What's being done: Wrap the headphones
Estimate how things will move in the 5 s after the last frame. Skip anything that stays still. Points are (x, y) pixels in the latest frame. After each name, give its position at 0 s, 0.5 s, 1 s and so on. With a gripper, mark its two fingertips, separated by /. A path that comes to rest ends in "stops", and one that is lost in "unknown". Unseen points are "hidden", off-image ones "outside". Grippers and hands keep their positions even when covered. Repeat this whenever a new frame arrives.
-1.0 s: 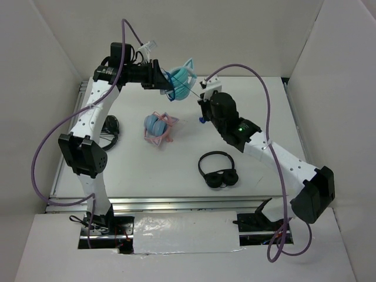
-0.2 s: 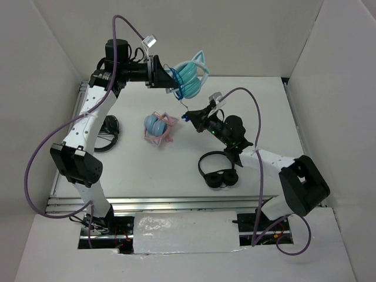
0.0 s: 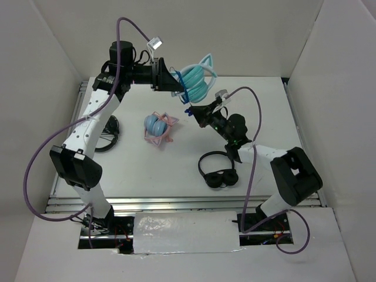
teal cat-ear headphones with blue cable: (194, 82) (212, 90) (230, 91) (239, 88) (237, 102) (224, 119) (209, 134) (202, 135) (198, 133) (194, 133) (193, 133)
robot's left gripper: (182, 88)/(184, 88) (202, 99)/(203, 100) (217, 101)/(220, 106) (223, 94)/(226, 102) (218, 106)/(221, 113) (210, 123)/(212, 127) (196, 140)/(200, 142) (190, 138)/(194, 138) (185, 140)/(196, 142) (177, 137)/(191, 139) (179, 135)/(194, 138)
robot's right gripper: (191, 106)/(191, 106) (207, 101)/(207, 100) (227, 83)/(227, 83) (232, 62)/(232, 62) (227, 85)/(227, 85) (224, 103)/(224, 102) (219, 90)/(219, 90) (219, 90)/(221, 89) (209, 91)/(228, 80) (210, 90)/(229, 80) (209, 96)/(227, 85)

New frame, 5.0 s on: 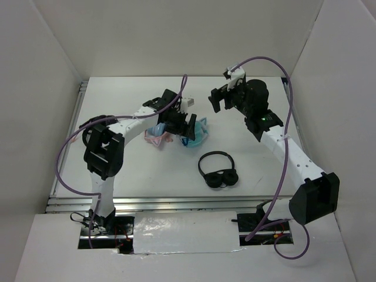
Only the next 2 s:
robot's left gripper: (179, 135)/(194, 138) (177, 125)/(191, 129) (166, 118)/(181, 122) (106, 121)/(126, 114) (94, 139)/(111, 127)
robot's right gripper: (209, 96)/(227, 85) (209, 97)/(227, 86) (210, 95)/(229, 86) (243, 91)/(263, 98) (253, 120)/(271, 131)

